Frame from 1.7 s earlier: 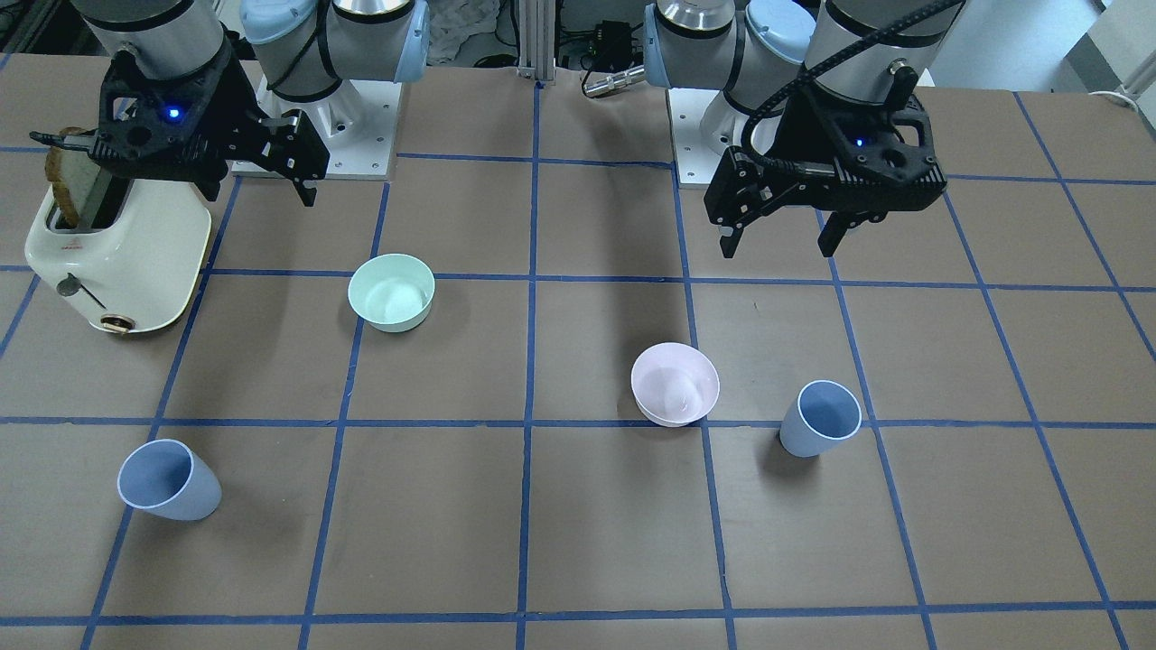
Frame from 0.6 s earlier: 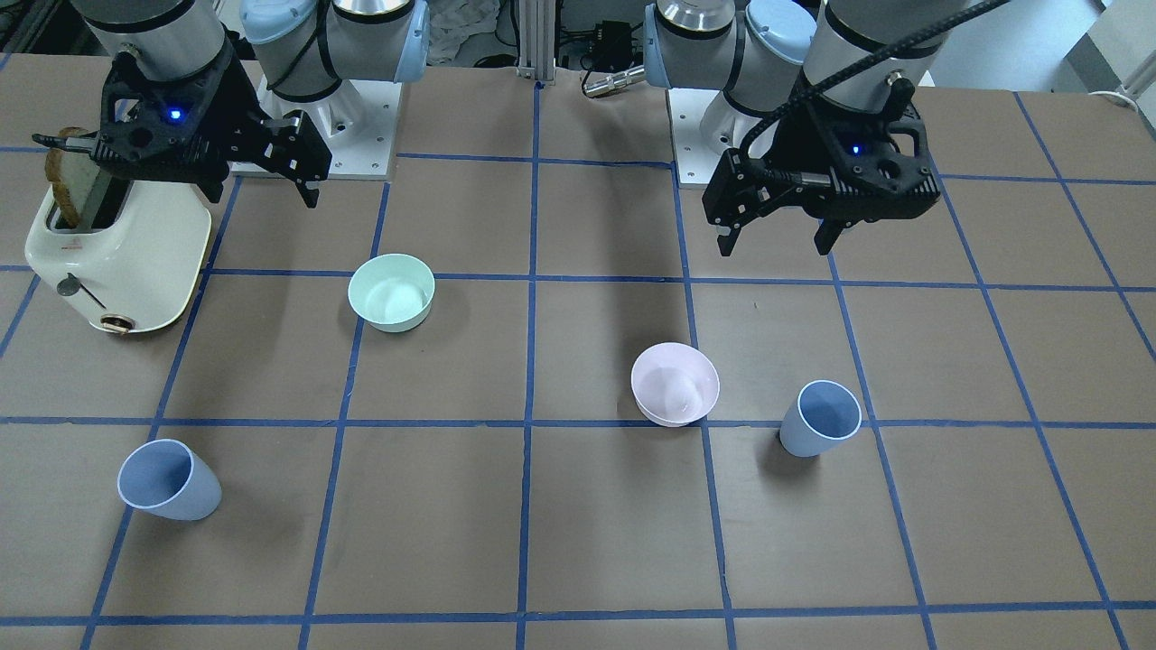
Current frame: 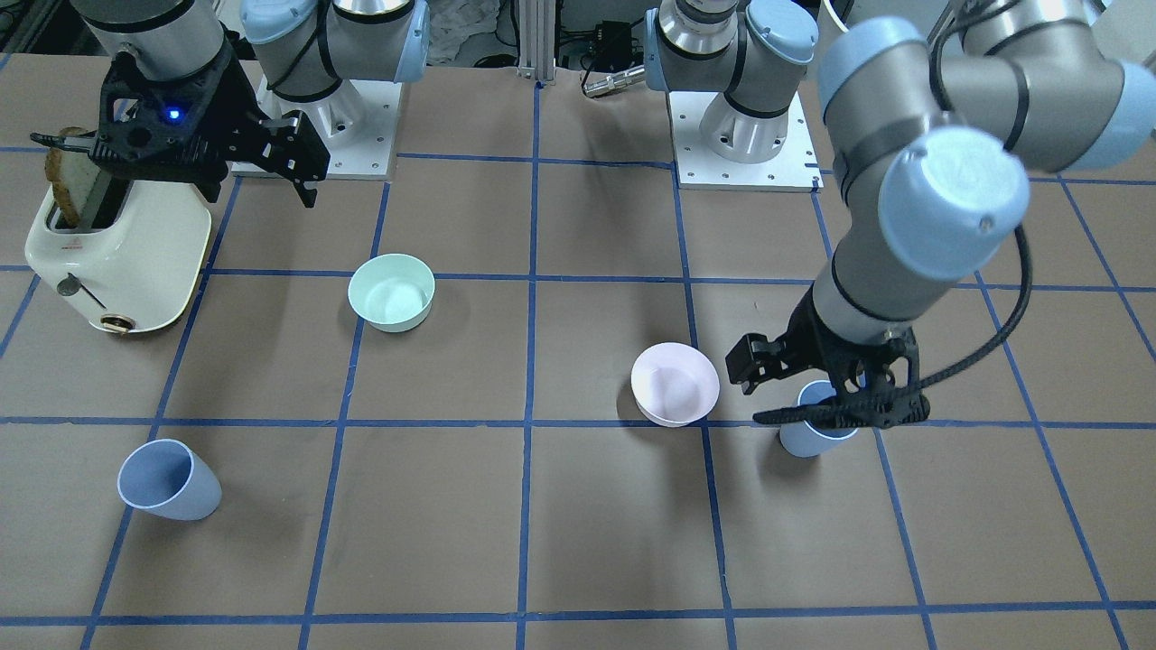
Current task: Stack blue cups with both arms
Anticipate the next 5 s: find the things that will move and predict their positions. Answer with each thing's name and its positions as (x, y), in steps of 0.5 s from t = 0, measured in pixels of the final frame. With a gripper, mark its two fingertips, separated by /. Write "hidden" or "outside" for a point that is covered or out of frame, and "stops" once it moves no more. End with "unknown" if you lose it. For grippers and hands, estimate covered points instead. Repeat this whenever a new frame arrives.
blue cup: (820, 417) (820, 417) (821, 416) (822, 414) (757, 372) (663, 312) (584, 266) (558, 278) (533, 289) stops
blue cup: (170, 480) (170, 480) (170, 480) (170, 480) (170, 480) (170, 480) (170, 480) (172, 479) (173, 479) (193, 456) (225, 420)
robot's left gripper: (827, 374)/(747, 381) (828, 418)/(758, 421) (819, 407)/(761, 409) (798, 404)/(790, 404) (787, 359)/(784, 359) (657, 274)/(654, 274) (543, 253)/(540, 254) (507, 272)/(504, 273) (508, 272)/(498, 275) (532, 273)/(484, 284) (633, 266)/(561, 276)
robot's right gripper: (309, 202)/(220, 197) (302, 204)/(213, 199) (255, 263)/(161, 259) (161, 403)/(64, 406) (149, 484)/(55, 498) (144, 495)/(57, 515) (159, 481)/(78, 501) (169, 477)/(110, 492) (143, 485)/(137, 487) (130, 477)/(125, 478) (186, 427)/(182, 428)

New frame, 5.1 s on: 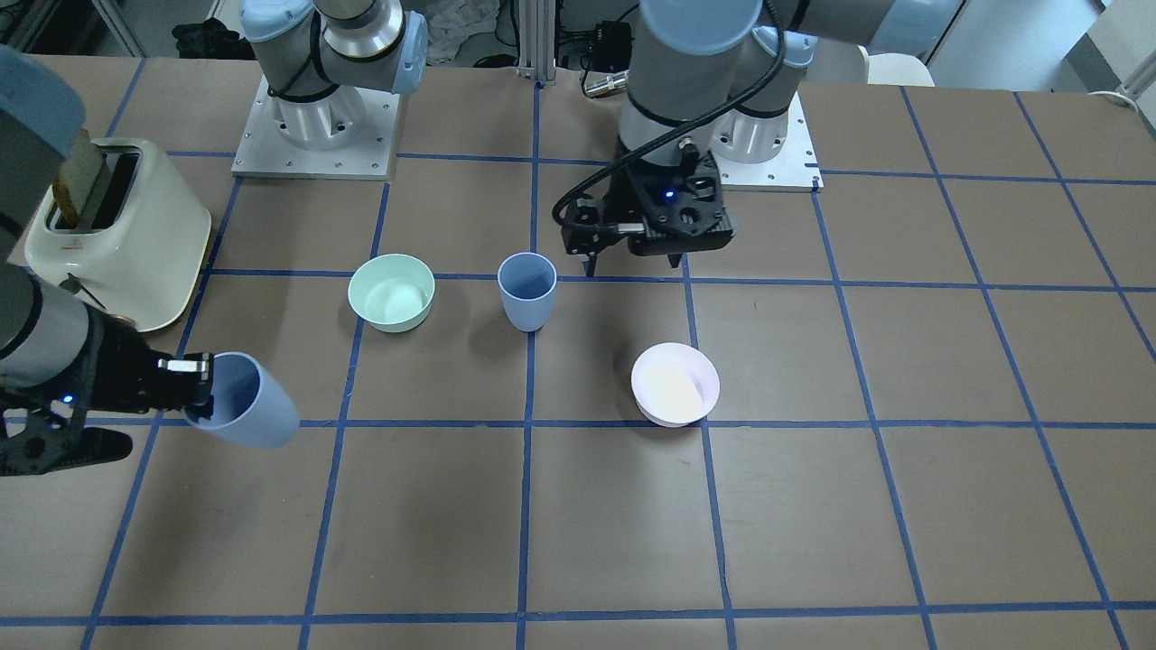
blue cup: (244, 401) (333, 345) (422, 290) (497, 250) (524, 258) (524, 258) (524, 260) (528, 267) stops
robot's left gripper: (666, 263)/(590, 271) (757, 240)/(673, 241) (805, 209)/(719, 215) (803, 217)/(717, 220) (805, 229)/(719, 231) stops
robot's right gripper: (208, 408)/(204, 409) (314, 322)/(310, 323) (407, 257)/(404, 257) (464, 246)/(461, 247) (492, 252)/(489, 252) (493, 249)/(490, 249) (496, 251)/(486, 251) (516, 250)/(453, 253) (458, 259)/(375, 261) (333, 264)/(242, 261) (295, 245)/(202, 239)

